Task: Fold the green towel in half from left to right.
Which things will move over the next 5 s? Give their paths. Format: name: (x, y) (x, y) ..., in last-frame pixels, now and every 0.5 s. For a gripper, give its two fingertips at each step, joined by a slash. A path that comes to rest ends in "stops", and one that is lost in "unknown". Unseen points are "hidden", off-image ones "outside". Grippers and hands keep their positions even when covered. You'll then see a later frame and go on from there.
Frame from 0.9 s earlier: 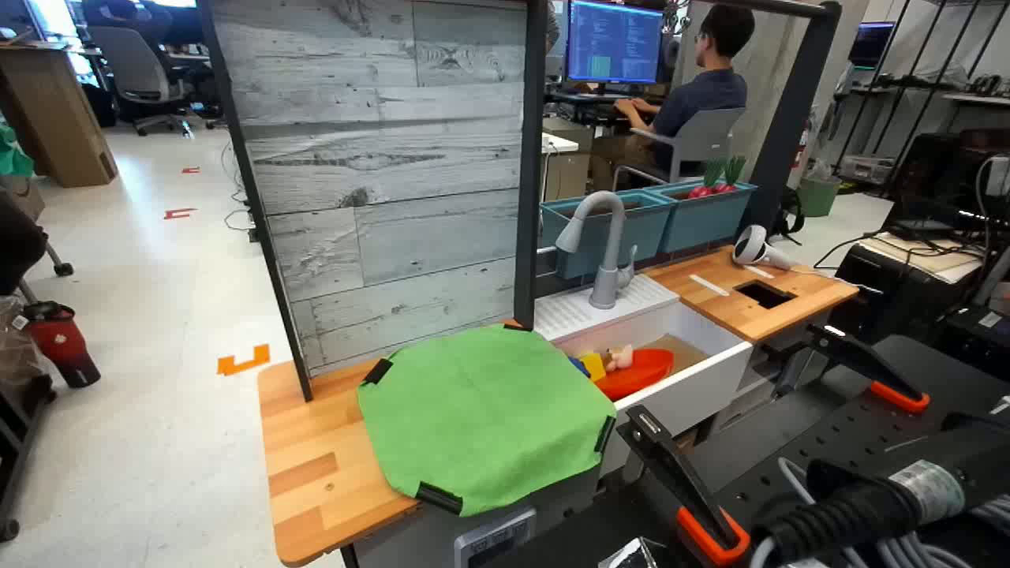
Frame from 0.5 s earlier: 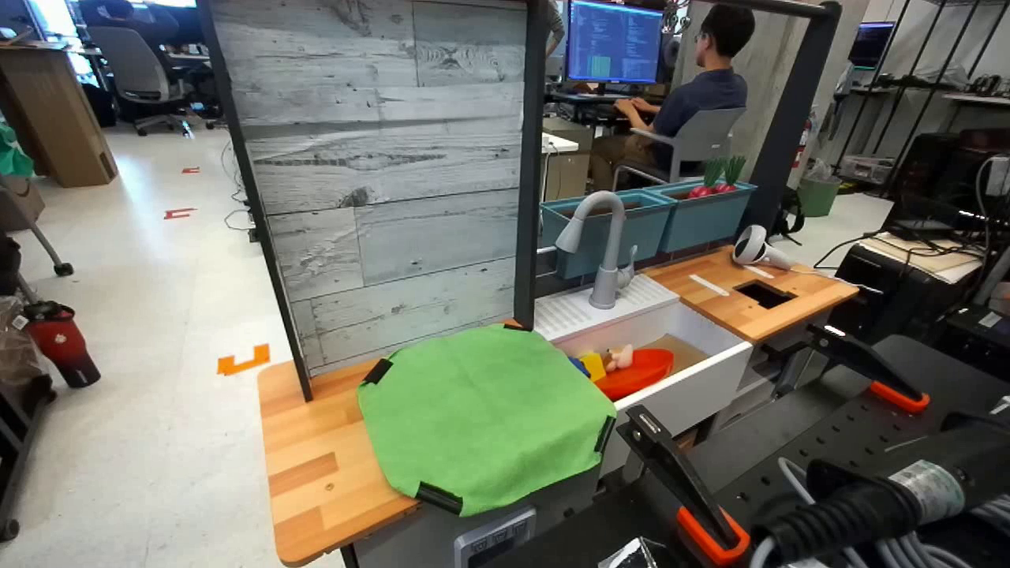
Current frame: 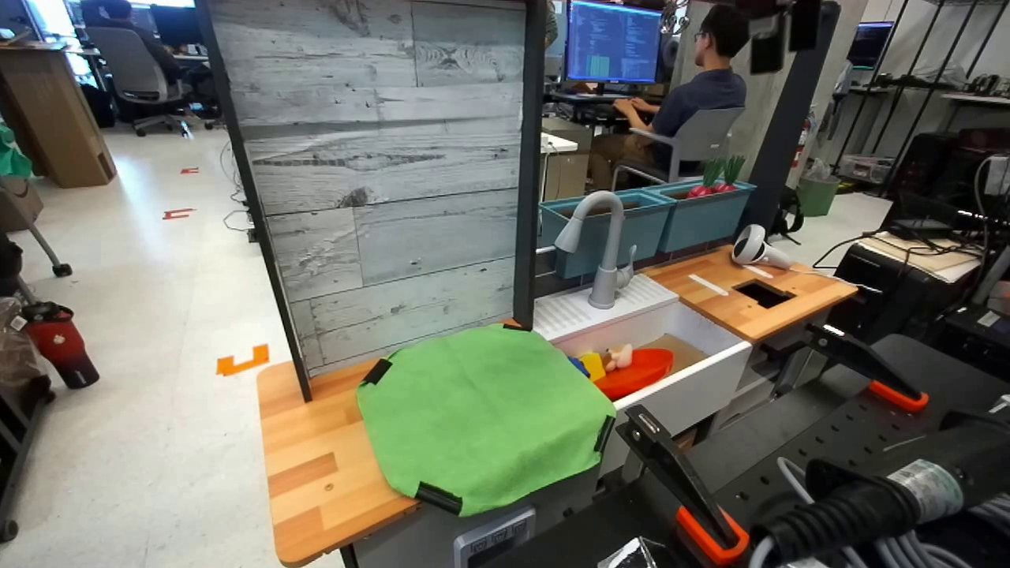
gripper: (804, 49)/(771, 72) (653, 209)/(615, 250) (543, 304)/(487, 344) (477, 318)/(411, 348) (475, 325)/(406, 350) (436, 328)/(361, 328) (427, 344)/(357, 339) (423, 359)/(356, 353) (416, 371)/(349, 367) (399, 378)/(350, 374) (381, 376)/(370, 375)

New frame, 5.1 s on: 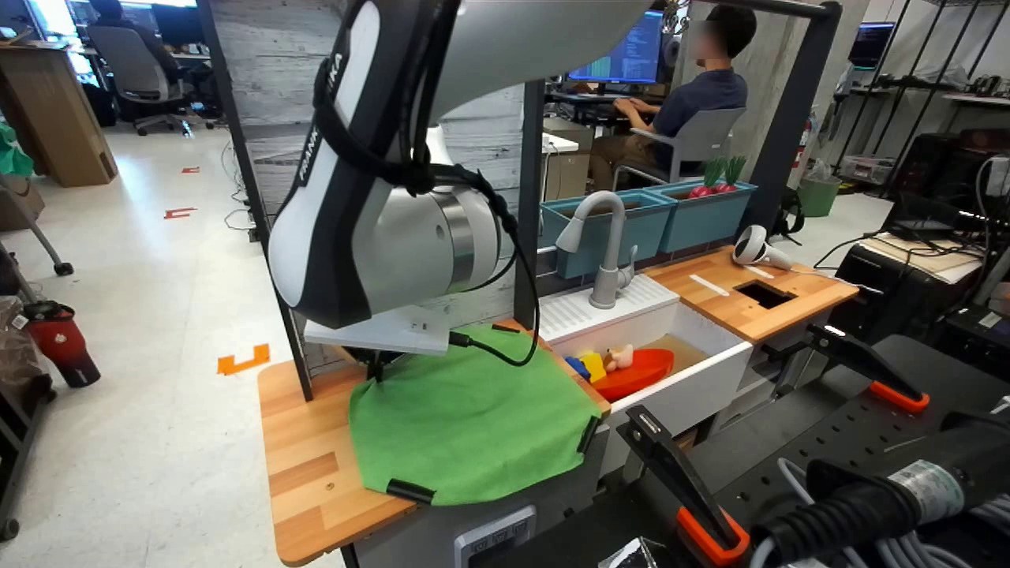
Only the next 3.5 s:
green towel: (467, 413) (461, 417) (455, 420) (451, 423) (474, 423) (496, 423) stops
gripper: (379, 377)/(373, 376) (369, 380)/(366, 380) (344, 383)/(342, 383) (365, 354)/(363, 354) (442, 341)/(440, 341) (504, 371)/(502, 371) (523, 408)/(511, 408) (532, 396)/(484, 398)

